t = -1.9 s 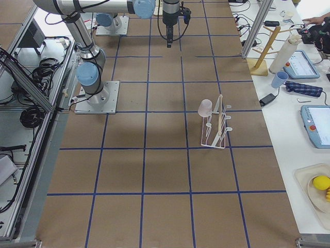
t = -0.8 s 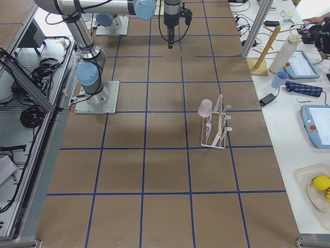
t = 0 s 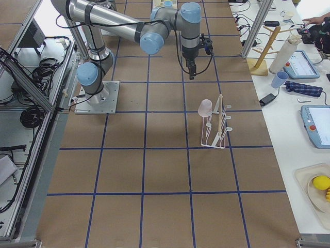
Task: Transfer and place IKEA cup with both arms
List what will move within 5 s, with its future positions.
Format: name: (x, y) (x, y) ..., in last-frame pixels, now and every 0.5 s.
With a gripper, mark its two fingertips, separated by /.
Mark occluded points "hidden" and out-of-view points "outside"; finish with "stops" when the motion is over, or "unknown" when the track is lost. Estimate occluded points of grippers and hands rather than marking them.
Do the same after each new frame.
pale pink cup: (205, 108) (205, 108) (205, 108) (205, 108) (205, 108) (205, 108) (205, 107) (205, 106) (206, 105) (208, 99) (204, 83)
robot's right gripper: (189, 68)/(192, 79) (197, 84)/(203, 96) (202, 92)/(208, 104) (204, 97)/(210, 109) (204, 100)/(209, 111) (204, 101)/(209, 111) (204, 102)/(208, 110) (202, 101)/(206, 109) (202, 99)/(208, 107) (208, 95)/(215, 102) (204, 84)/(212, 91)

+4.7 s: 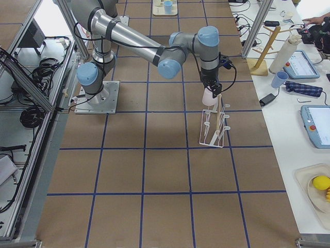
pale pink cup: (209, 97) (201, 75) (193, 54) (187, 38) hidden hidden hidden hidden hidden hidden hidden
robot's left gripper: outside outside outside (174, 1)/outside (178, 0)/outside outside outside outside outside outside outside
robot's right gripper: (208, 91)/(215, 98) (200, 78)/(208, 85) (191, 54)/(198, 62) (186, 20)/(189, 32) outside/(185, 6) outside/(179, 1) outside outside outside outside outside/(176, 2)

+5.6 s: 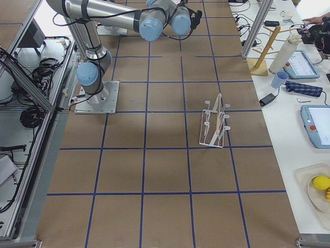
robot's left gripper: outside (174, 7)/(174, 7) (165, 0)/(165, 1) (158, 2)/(158, 2) (156, 5)/(156, 5) (156, 8)/(156, 8) (158, 7)/(158, 7) (159, 7)/(159, 7) (160, 8)/(160, 8) (160, 8)/(160, 9) (161, 1)/(161, 7)
robot's right gripper: outside/(178, 14) (177, 17)/(172, 32) (171, 33)/(167, 45) (168, 38)/(165, 48) (169, 39)/(166, 49) (171, 40)/(169, 49) stops

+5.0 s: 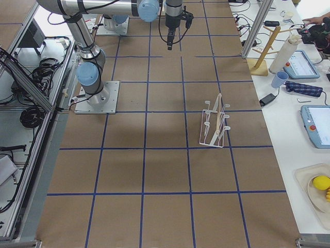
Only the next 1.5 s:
robot's left gripper: (160, 2)/(161, 8) outside outside outside

